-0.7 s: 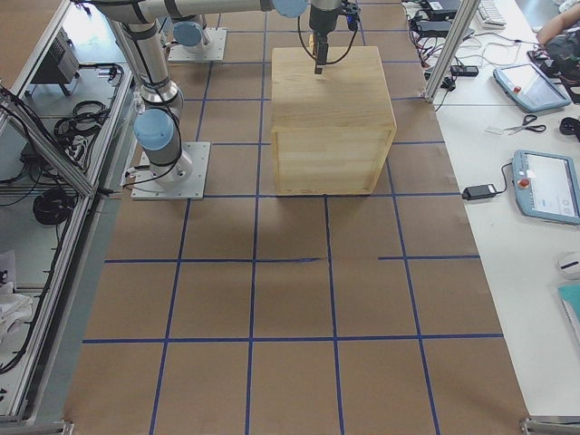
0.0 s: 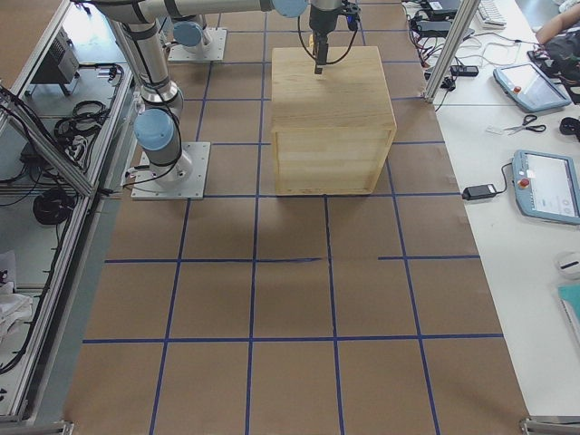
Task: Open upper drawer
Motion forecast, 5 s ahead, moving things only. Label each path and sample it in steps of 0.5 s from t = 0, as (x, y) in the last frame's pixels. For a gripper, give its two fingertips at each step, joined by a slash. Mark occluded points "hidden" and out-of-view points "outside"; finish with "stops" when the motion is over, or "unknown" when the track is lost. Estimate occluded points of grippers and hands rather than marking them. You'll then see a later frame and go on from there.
robot's left gripper: outside outside outside (328, 18)/(339, 17) (327, 45)/(340, 45) (323, 55)/(336, 56) (321, 57)/(333, 58) (321, 58)/(333, 59) (321, 59)/(331, 60) stops

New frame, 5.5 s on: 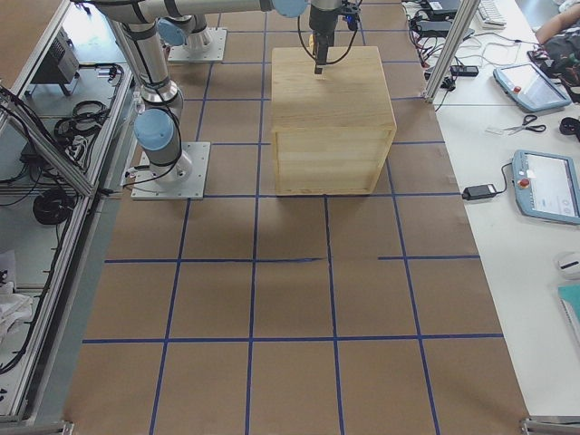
wooden upper drawer: hidden hidden (327, 84) (327, 78) (325, 68) (324, 59) (324, 55) (324, 50) stops
robot's left gripper: (321, 59)/(326, 61) (322, 58)/(326, 61) (322, 56)/(325, 59) (325, 49)/(327, 53) (326, 41)/(329, 45) (327, 30)/(330, 35) (325, 23)/(327, 29) (324, 14)/(326, 19) outside outside outside

